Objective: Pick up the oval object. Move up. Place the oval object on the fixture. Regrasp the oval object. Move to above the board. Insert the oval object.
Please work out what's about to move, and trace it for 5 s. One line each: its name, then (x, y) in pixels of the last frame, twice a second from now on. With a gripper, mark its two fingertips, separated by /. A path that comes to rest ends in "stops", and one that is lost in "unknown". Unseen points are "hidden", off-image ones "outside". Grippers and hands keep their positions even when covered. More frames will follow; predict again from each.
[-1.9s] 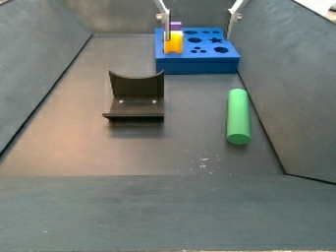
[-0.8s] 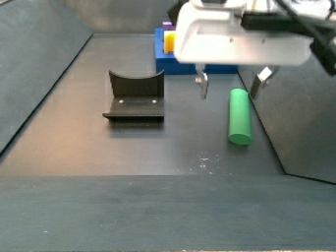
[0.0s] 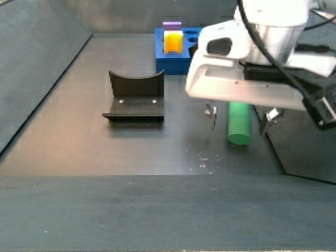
green oval peg: (239, 116) (240, 116) (241, 116) (242, 114) (241, 109) (246, 98) (251, 85) (256, 70) (266, 44) (260, 18) hidden
gripper: (215, 127)/(258, 132) (220, 133)/(261, 137) (231, 133)/(249, 135) (232, 131)/(250, 133) (231, 126)/(250, 127) (237, 112)/(256, 114) (239, 102)/(259, 104) (244, 83)/(266, 85) (252, 62)/(275, 65) (247, 35)/(272, 37) (224, 7)/(248, 7)

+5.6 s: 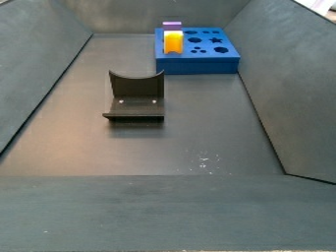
green oval peg: hidden hidden (177, 8) (161, 12) (144, 16) (140, 33) (136, 51) hidden (135, 79) stops
gripper: outside (182, 8)/(204, 8) (165, 25)/(187, 25) (149, 31)/(170, 30) (134, 32)/(156, 31) (124, 33)/(146, 32) (127, 64)/(146, 63) (127, 91)/(144, 91) (116, 100)/(153, 99) (111, 76)/(152, 74) (111, 61)/(155, 59)

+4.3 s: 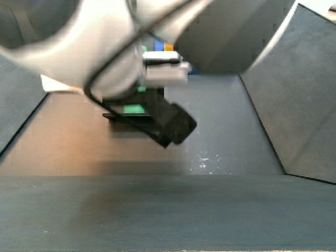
gripper: (113, 86)/(152, 85) (108, 61)/(151, 59) (124, 61)/(168, 59) (145, 61)/(189, 59) (168, 60)/(207, 63) (173, 54)/(205, 59) (176, 56)/(202, 61) (178, 60)/(196, 59) (182, 62)/(190, 52) (188, 65)/(188, 50) (189, 65)/(190, 50)

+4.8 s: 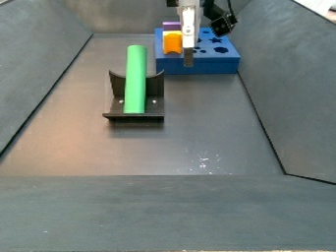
green oval peg: (135, 79) (135, 79) (135, 79) (135, 79) (135, 79) (135, 79) (131, 60) (128, 31) (125, 3) hidden hidden
blue shape board: (196, 51) (192, 51) (189, 51) stops
gripper: (189, 65)/(189, 50) (188, 65)/(192, 50) (177, 64)/(180, 48) (162, 64)/(161, 49) (151, 64)/(147, 49) (142, 65)/(136, 49) (138, 47)/(135, 38) (135, 16)/(131, 3) outside outside outside

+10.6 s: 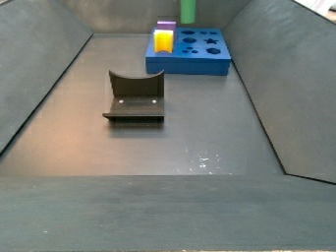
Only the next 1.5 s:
green oval peg: (188, 2) (188, 6) (188, 10) (188, 14)
gripper: outside outside outside (189, 3)/(190, 6)

